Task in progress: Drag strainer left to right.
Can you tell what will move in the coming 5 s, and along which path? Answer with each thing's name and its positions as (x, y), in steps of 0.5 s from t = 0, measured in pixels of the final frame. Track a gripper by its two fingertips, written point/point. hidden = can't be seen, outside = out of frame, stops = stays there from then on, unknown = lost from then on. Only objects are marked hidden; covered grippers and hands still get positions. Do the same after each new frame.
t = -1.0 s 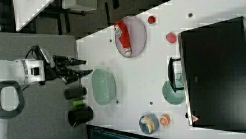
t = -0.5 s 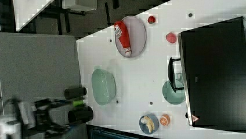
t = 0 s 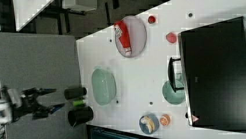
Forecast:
green oval strainer: (103, 87) (103, 87) (103, 87) (103, 87) (104, 87) (107, 87) (114, 85) (121, 84) (129, 83) (138, 82) (144, 82)
black two-finger gripper: (56, 90)/(65, 104) (72, 90)/(78, 103) (89, 89)/(91, 102) (104, 87)/(104, 100) (105, 87)/(106, 96) (110, 86)/(110, 92) (116, 84)/(117, 90) (123, 81)/(123, 88) (132, 79)/(132, 86) (142, 78)/(143, 85) (146, 78)/(148, 87)

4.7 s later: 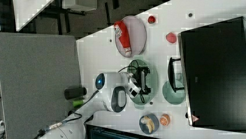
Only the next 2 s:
black two-finger gripper: (147, 77)/(147, 84) (146, 78)/(148, 89) (142, 79)/(146, 94) (102, 83)/(108, 103) (76, 86)/(81, 109)

